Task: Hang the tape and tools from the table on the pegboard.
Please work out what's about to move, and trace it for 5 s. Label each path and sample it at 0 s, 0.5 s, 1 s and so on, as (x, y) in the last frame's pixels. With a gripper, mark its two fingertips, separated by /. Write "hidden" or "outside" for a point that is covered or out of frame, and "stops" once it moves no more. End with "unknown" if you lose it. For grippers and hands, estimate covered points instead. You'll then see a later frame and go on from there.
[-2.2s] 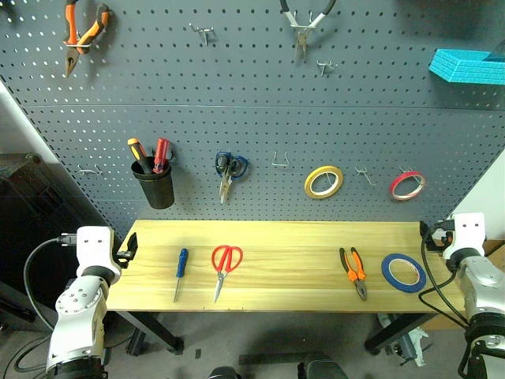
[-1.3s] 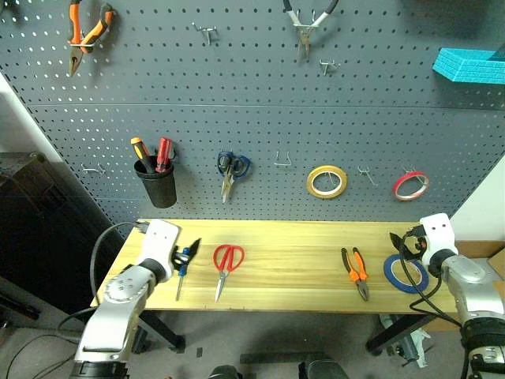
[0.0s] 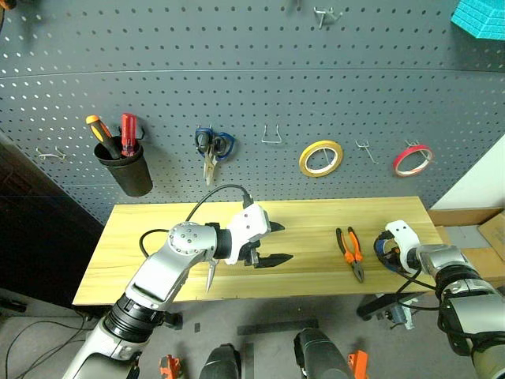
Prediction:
blue tape roll: (397, 253) (379, 223) (372, 187) (373, 161) (362, 165) (362, 165) (360, 165) (356, 166) (358, 166) (370, 166) (380, 166)
orange and black pliers: (351, 253) (349, 252) (349, 251) (351, 252) (349, 251) (349, 252) (348, 252) (336, 243) (306, 196) (274, 111) (270, 95)
blue screwdriver: hidden hidden hidden hidden (169, 261) (169, 261) (168, 262) (166, 265) (166, 264) (172, 258) (175, 253)
left gripper: (294, 256)/(285, 228) (296, 228)/(282, 202) (297, 208)/(281, 184) (291, 203)/(274, 180) (263, 219)/(248, 198) (262, 224)/(247, 203) (263, 227)/(248, 205) (250, 225)/(233, 206) (232, 212)/(212, 198) (240, 186)/(217, 174) (243, 176)/(218, 166)
right gripper: (382, 257)/(405, 249) (364, 236)/(378, 232) (358, 205)/(369, 201) (360, 189)/(373, 186) (341, 246)/(368, 244) (336, 253)/(362, 251) (339, 252)/(358, 251) (331, 243)/(342, 241) (301, 198)/(315, 192) (265, 117)/(287, 106) (259, 102)/(283, 88)

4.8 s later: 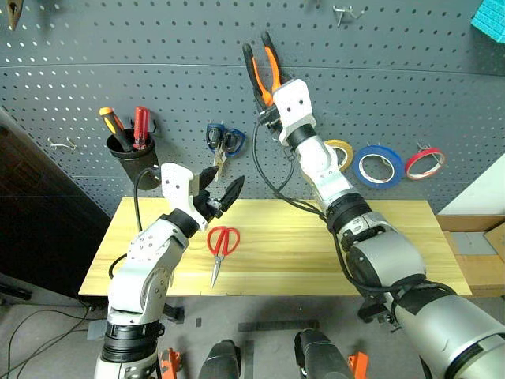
orange and black pliers: (267, 82) (274, 114) (298, 121) (292, 122) (292, 122) (290, 122) (290, 123) stops
left gripper: (245, 175)/(219, 166) (241, 177)/(217, 167) (234, 190)/(210, 184) (219, 245)/(190, 248) (229, 260)/(199, 256) (228, 259)/(201, 257) (221, 261)/(202, 259) (215, 263)/(202, 261) (222, 263)/(204, 261) (229, 261)/(207, 259) (234, 260)/(208, 257)
right gripper: (256, 90)/(281, 75) (264, 121)/(287, 107) (282, 146)/(312, 130) (263, 237)/(282, 209) (261, 255)/(278, 225) (259, 252)/(276, 222) (264, 259)/(280, 228) (270, 266)/(284, 234) (271, 270)/(285, 237) (272, 273)/(285, 240) (273, 276)/(285, 242)

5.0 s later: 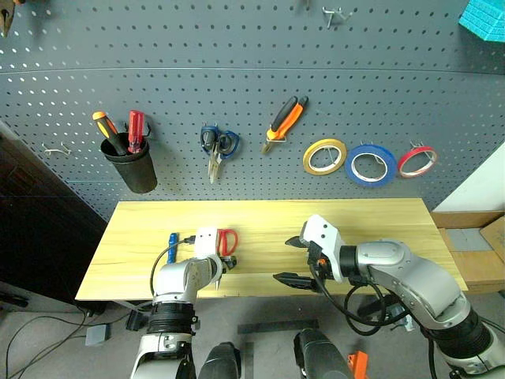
blue tape roll: (371, 165) (366, 166) (365, 165) (370, 165) (371, 166) (371, 165) (369, 165) (367, 164) (372, 161) (377, 153) (376, 152)
orange and black pliers: (286, 122) (281, 125) (279, 125) (285, 122) (287, 122) (286, 122) (284, 122) (282, 122) (286, 118) (286, 106) (284, 106)
red-handled scissors: (220, 252) (219, 254) (214, 250) (198, 225) (199, 190) (206, 164) (215, 159) (211, 154) (212, 150) (208, 141) (206, 141)
blue screwdriver: (171, 256) (171, 258) (169, 259) hidden hidden hidden hidden hidden (169, 253) (165, 249) (156, 253)
left gripper: (234, 260)/(208, 257) (223, 260)/(214, 259) (209, 257)/(205, 255) (192, 234)/(187, 233) (190, 201)/(184, 199) (196, 174)/(191, 174) (207, 171)/(201, 170) (215, 194)/(184, 195) (164, 240)/(136, 242) (175, 238)/(151, 238) (160, 242)/(153, 242)
right gripper: (273, 276)/(285, 242) (271, 276)/(283, 244) (271, 274)/(283, 240) (271, 266)/(283, 231) (270, 235)/(285, 199) (269, 223)/(285, 187) (264, 218)/(280, 182) (264, 220)/(282, 186) (249, 235)/(271, 212) (234, 255)/(256, 226) (239, 249)/(258, 218)

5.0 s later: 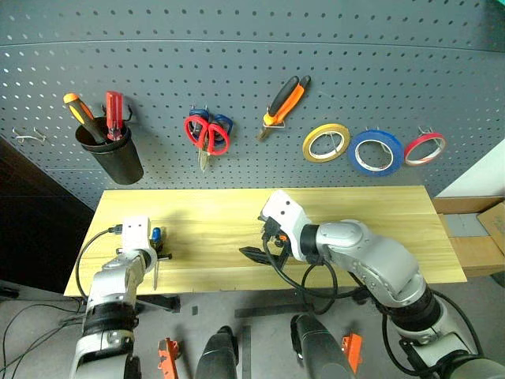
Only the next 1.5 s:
blue tape roll: (376, 152) (376, 160) (374, 167) (371, 174)
orange and black pliers: (284, 106) (289, 114) (290, 122) (291, 131)
red-handled scissors: (206, 141) (213, 145) (218, 151) (223, 158)
blue screwdriver: (156, 253) (140, 203) (126, 150) (113, 96)
left gripper: (160, 242)/(153, 242) (145, 192)/(137, 193) (132, 140)/(123, 140) (119, 87)/(109, 88)
right gripper: (239, 249)/(258, 218) (239, 227)/(258, 195) (235, 204)/(256, 172) (231, 181)/(255, 150)

